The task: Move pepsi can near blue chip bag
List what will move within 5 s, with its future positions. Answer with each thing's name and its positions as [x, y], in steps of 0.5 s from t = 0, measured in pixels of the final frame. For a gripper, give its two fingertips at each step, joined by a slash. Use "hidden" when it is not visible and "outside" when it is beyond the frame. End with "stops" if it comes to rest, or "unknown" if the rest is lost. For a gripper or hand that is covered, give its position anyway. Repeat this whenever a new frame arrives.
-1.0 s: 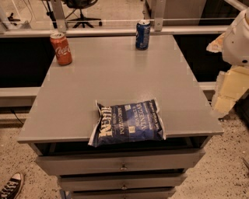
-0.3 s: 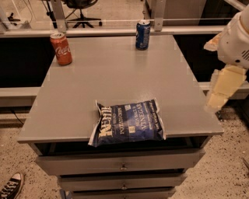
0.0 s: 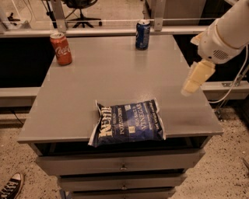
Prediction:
robot gripper: [184, 94]/[191, 41] [162, 78]/[175, 34] [153, 70]/[169, 31] [149, 68]/[167, 30] [141, 62]/[162, 26] [134, 54]/[159, 22] [134, 48]/[161, 20] [130, 45]/[157, 22] [129, 40]/[148, 24] [131, 37]/[145, 25] [133, 34]/[143, 26]

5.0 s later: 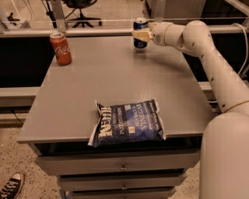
blue pepsi can: [140, 33] [143, 36] [141, 43] [140, 44] [140, 45] [145, 49] [152, 59] [157, 70] [160, 79] [159, 83] [159, 84]
robot gripper: [133, 34]/[143, 26] [136, 37]/[145, 28] [134, 44]/[142, 33] [133, 45]/[141, 34] [133, 47]/[142, 35] [138, 52]/[146, 37] [145, 63]/[154, 46] [151, 74]/[160, 57] [154, 84]/[162, 65] [160, 85]/[167, 63] [179, 81]/[183, 46]

